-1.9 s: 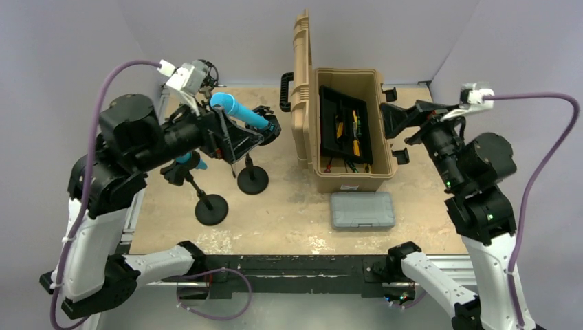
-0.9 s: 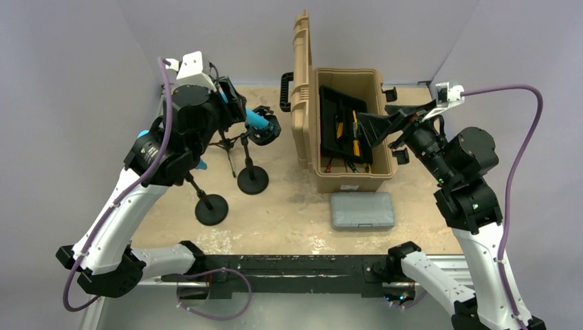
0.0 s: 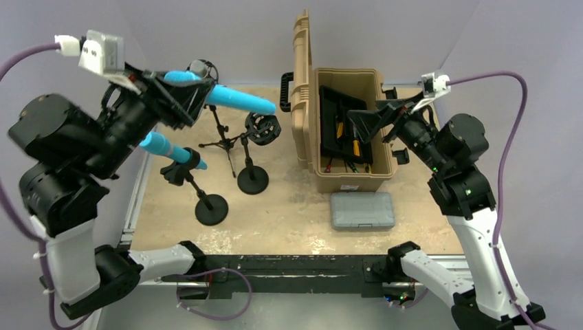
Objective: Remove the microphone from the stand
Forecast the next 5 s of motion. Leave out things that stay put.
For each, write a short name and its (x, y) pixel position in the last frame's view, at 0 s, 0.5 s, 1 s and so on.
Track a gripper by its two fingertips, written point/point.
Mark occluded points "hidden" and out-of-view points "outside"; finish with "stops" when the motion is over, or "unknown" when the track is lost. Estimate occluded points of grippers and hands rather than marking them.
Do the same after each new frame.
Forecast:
plain blue microphone: (220, 94) (245, 157) (256, 175) (255, 178) (268, 168) (364, 122) (436, 91) (448, 116) (431, 137) (407, 145) (399, 145)
robot's left gripper: (195, 73)/(212, 80) (230, 131)/(241, 142) (244, 151)/(254, 161) (240, 153)/(250, 163) (202, 146)/(227, 161) (190, 149)/(216, 162) (191, 120)/(223, 137) (187, 123)/(222, 136) (179, 124)/(214, 141) (201, 136)/(229, 170) (207, 140)/(232, 178)
robot's right gripper: (348, 111)/(374, 101) (270, 166)/(277, 135) (247, 189)/(255, 162) (247, 185)/(252, 174) (260, 175)/(265, 167) (350, 119)/(361, 118) (425, 83)/(437, 88) (446, 108)/(454, 113) (429, 137)/(437, 140) (402, 143)/(410, 144) (393, 144)/(401, 145)

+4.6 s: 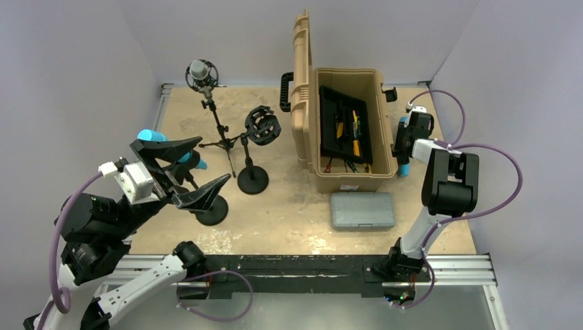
robot's left gripper: (203, 137)/(230, 172) (207, 140)/(232, 178) (209, 141)/(233, 179) (209, 142)/(234, 179) (215, 140)/(239, 176) (232, 137)/(254, 170) (173, 143)/(203, 174) (126, 151)/(163, 169) (129, 149)/(166, 167) stops
robot's right gripper: (399, 145)/(407, 146) (393, 144)/(401, 145) (391, 144)/(403, 145) (404, 133)/(421, 137) (414, 87)/(434, 94) (326, 69)/(344, 63) (213, 114)/(229, 106) (214, 135)/(229, 128) (224, 137)/(238, 131) (232, 135)/(245, 129) (231, 137)/(244, 131)

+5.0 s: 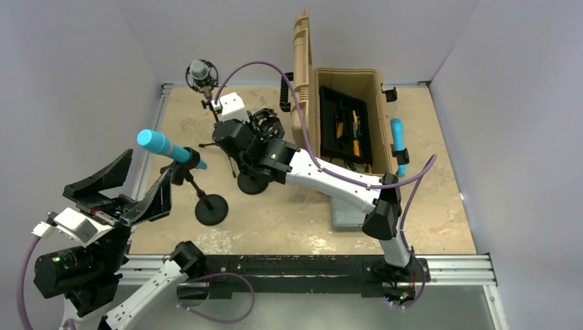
blue microphone with pink band: (170, 150) (170, 150) (170, 150) (170, 150) (170, 150) (170, 150) (170, 150) (170, 150) (172, 147) (175, 140) (180, 143)
robot's left gripper: (131, 149)/(168, 166) (131, 149)/(168, 166) (131, 149)/(168, 166) (112, 150)/(145, 157) (130, 179)/(157, 178) (150, 157)/(183, 151) (158, 147)/(181, 142) (152, 153)/(187, 147) (166, 162)/(202, 166) (176, 155)/(198, 157) (181, 160)/(196, 156)
robot's right gripper: (232, 137)/(245, 132) (228, 141)/(241, 137) (233, 155)/(245, 150) (223, 162)/(243, 150) (218, 174)/(238, 158) (210, 194)/(228, 176) (211, 193)/(229, 175) (207, 199)/(224, 180) (212, 200)/(229, 180) (220, 199)/(237, 179) (220, 200)/(236, 180)

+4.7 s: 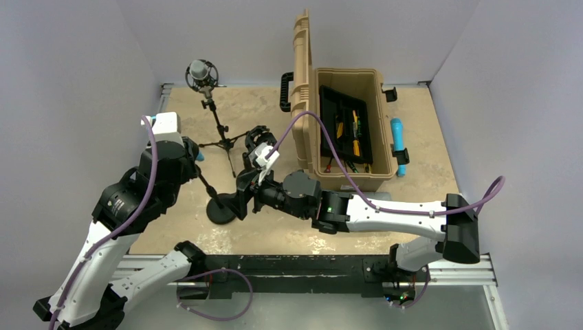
blue microphone with pink band: (174, 139) (184, 145) (189, 149) (186, 148) (190, 141) (191, 139) (190, 142) (197, 141) (197, 140) (189, 139) (188, 139)
black stand with clip: (207, 183) (209, 184) (210, 185) (210, 185) (213, 183) stops
robot's left gripper: (179, 158)/(191, 157) (178, 166)/(209, 158) (158, 180)/(188, 177) (133, 192)/(161, 194) (125, 199)/(154, 201) (138, 192)/(168, 195) (166, 160)/(201, 165) (186, 126)/(205, 131) (186, 124)/(203, 128) (176, 125)/(193, 127) (177, 126)/(194, 127)
robot's right gripper: (220, 199)/(236, 179) (219, 201)/(238, 181) (202, 205)/(229, 189) (177, 180)/(212, 171) (184, 183)/(208, 170) (197, 166)/(204, 155) (206, 174)/(209, 161) (208, 175)/(212, 160) (208, 188)/(229, 161) (200, 186)/(228, 162) (190, 171)/(219, 149)

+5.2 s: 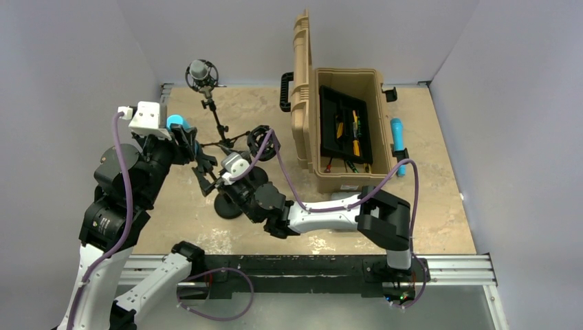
blue microphone with pink band: (188, 139) (187, 139) (186, 137) (182, 135) (177, 131) (163, 136) (133, 145) (124, 176) (220, 195) (233, 201) (235, 199)
black stand with clip: (216, 180) (216, 180) (216, 178) (215, 179) (213, 180) (206, 179) stops
robot's left gripper: (177, 126)/(194, 127) (176, 126)/(193, 128) (177, 128)/(194, 130) (171, 125)/(188, 126) (170, 120)/(188, 123) (153, 120)/(172, 127) (103, 134)/(123, 135) (101, 163)/(116, 164) (217, 177)/(226, 180) (225, 182)/(231, 184) (225, 181)/(230, 183)
robot's right gripper: (192, 168)/(219, 147) (192, 170)/(216, 149) (199, 160)/(206, 154) (196, 164)/(208, 154) (193, 166)/(206, 153) (191, 166)/(205, 153) (189, 169)/(207, 152) (202, 179)/(224, 150) (254, 223)/(261, 190) (244, 235)/(248, 211) (245, 221)/(248, 211)

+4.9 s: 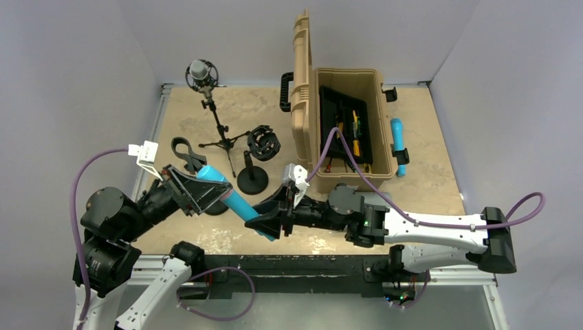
blue microphone with pink band: (235, 202) (236, 177) (294, 121) (374, 71) (423, 80) hidden hidden (415, 143) stops
tan toolbox with hinged lid: (344, 120) (344, 120) (347, 118) (352, 122) (354, 127) stops
robot's left gripper: (226, 181)/(230, 182) (214, 179)/(226, 186) (150, 194)/(176, 199) (144, 196)/(175, 199) (148, 194)/(180, 200) (148, 200)/(179, 207) (148, 204)/(179, 210) stops
robot's right gripper: (245, 222)/(248, 211) (242, 216)/(245, 206) (276, 140)/(286, 134) (384, 79)/(396, 80) (420, 77)/(432, 80) (429, 121)/(438, 122) (414, 142)/(422, 141) (412, 145)/(420, 144) (408, 150)/(419, 148) (406, 150)/(422, 149) (422, 132)/(440, 135)

